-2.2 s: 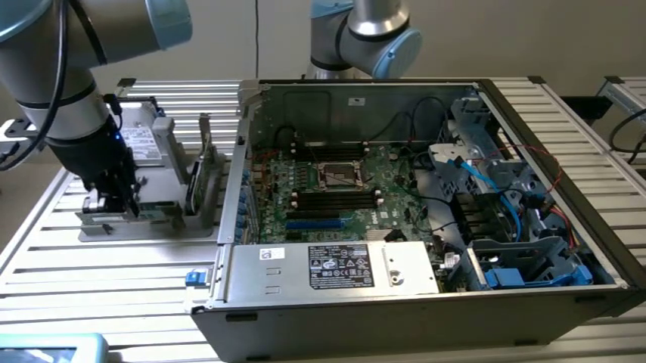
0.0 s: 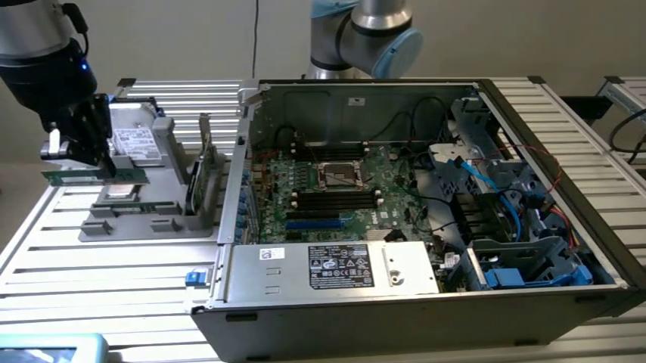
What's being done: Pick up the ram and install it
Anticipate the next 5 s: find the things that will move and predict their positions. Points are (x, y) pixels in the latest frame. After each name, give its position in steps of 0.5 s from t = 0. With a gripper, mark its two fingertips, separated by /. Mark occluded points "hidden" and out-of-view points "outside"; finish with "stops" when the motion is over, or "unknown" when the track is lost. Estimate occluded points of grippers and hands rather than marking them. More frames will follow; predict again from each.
green RAM stick: (96, 176) (97, 164) (97, 151) (98, 138) (104, 121) (111, 105) (117, 88) (132, 76) (149, 65) (169, 60) (191, 59)
gripper: (108, 175)/(107, 176) (109, 163)/(108, 164) (111, 149)/(110, 151) (113, 135)/(112, 137) (116, 120)/(115, 122) (122, 103)/(121, 105) (133, 85)/(132, 87) (147, 66)/(146, 67) (165, 57)/(165, 58) (188, 57)/(187, 58) (210, 57)/(209, 58)

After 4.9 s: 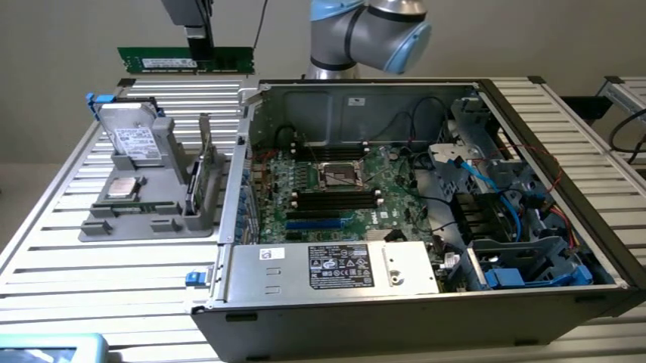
green RAM stick: (187, 59) (208, 59) (230, 60) (252, 61) (274, 66) (296, 71) (317, 76) (333, 82) (341, 89) (341, 96) (341, 102)
gripper: (205, 57)/(205, 58) (227, 56)/(227, 58) (248, 57)/(248, 58) (270, 57)/(270, 59) (291, 59)/(292, 61) (312, 65)/(313, 67) (333, 73)/(333, 74) (351, 80)/(352, 81) (356, 87)/(357, 88) (356, 93)/(356, 95) (355, 100)/(355, 101)

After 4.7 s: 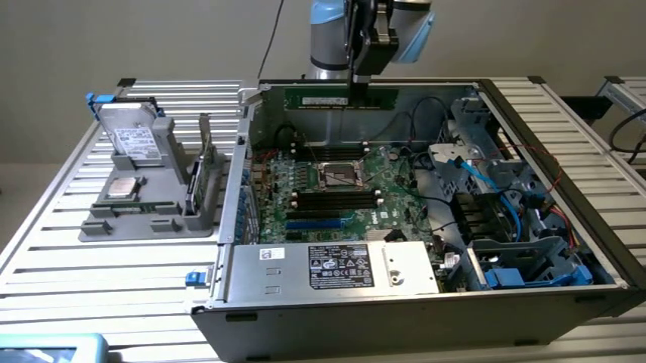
green RAM stick: (341, 99) (340, 105) (339, 111) (338, 113) (337, 114) (337, 115) (337, 115) (337, 117) (337, 121) (336, 127) (336, 131)
gripper: (355, 96)/(356, 98) (354, 102)/(355, 104) (354, 108)/(354, 110) (352, 111)/(353, 113) (350, 112)/(351, 113) (349, 113)/(350, 115) (350, 112)/(350, 114) (349, 115)/(349, 116) (348, 119)/(348, 121) (348, 125)/(348, 126) (347, 129)/(348, 130)

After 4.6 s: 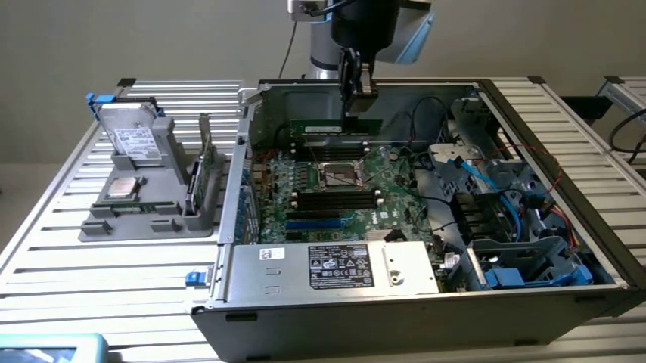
green RAM stick: (336, 128) (336, 132) (337, 135) (337, 138) (338, 142) (338, 145) (338, 149) (339, 152) (339, 155) (339, 158) (339, 161)
gripper: (347, 126)/(348, 127) (347, 130)/(348, 131) (348, 132)/(349, 134) (349, 136)/(349, 137) (349, 139)/(350, 141) (349, 143)/(350, 145) (350, 146)/(350, 147) (350, 148)/(351, 150) (350, 152)/(350, 153) (349, 156)/(350, 157) (349, 159)/(350, 161)

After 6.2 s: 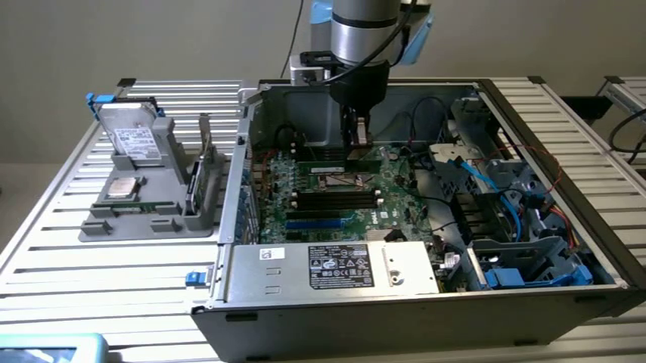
green RAM stick: (339, 168) (339, 171) (339, 174) (339, 177) (339, 179) (339, 182) (338, 186) (338, 189) stops
gripper: (350, 166)/(350, 168) (349, 170)/(350, 172) (349, 173)/(349, 174) (350, 175)/(350, 176) (349, 177)/(350, 178) (349, 180)/(349, 182) (349, 184)/(349, 185) (349, 186)/(349, 187) stops

